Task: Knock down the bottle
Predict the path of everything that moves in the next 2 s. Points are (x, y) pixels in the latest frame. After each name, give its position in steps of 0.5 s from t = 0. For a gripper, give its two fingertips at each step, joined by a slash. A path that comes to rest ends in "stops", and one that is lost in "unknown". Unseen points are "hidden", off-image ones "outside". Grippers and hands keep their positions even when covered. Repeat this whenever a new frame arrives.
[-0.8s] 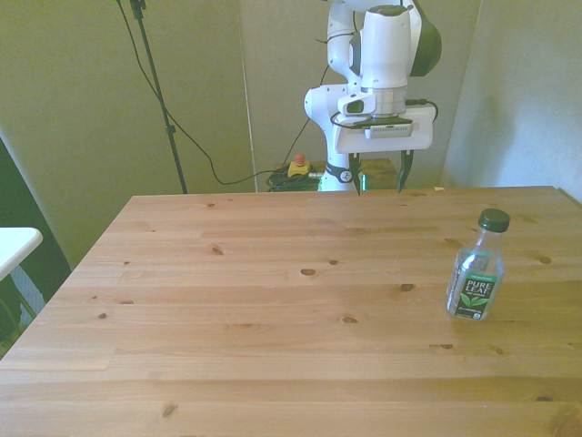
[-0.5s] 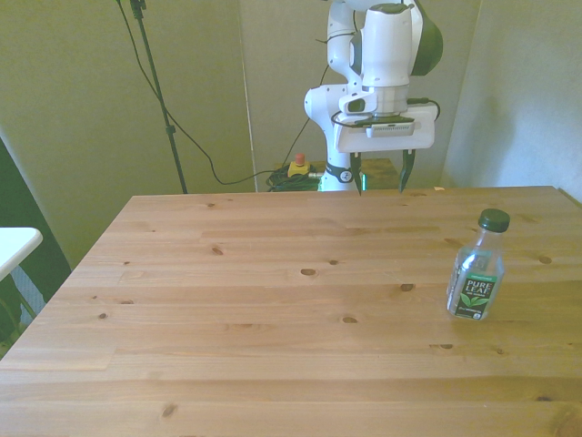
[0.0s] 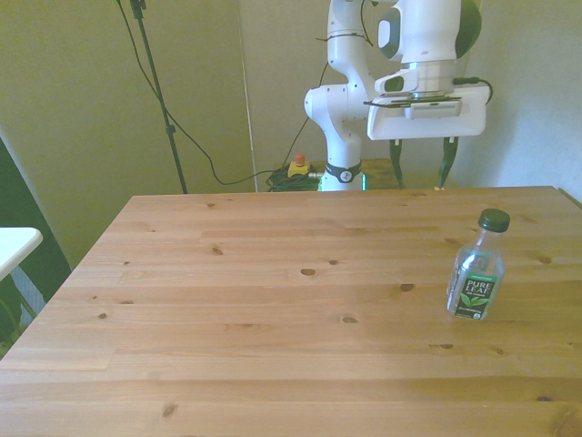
Pure Leaf plastic bottle: (477, 270) (477, 270) (477, 270) (479, 283) (483, 304)
robot gripper: (401, 188)/(440, 188) (454, 209)/(475, 209) (475, 216)/(484, 216) (486, 238)/(489, 238) (489, 270)/(493, 270)

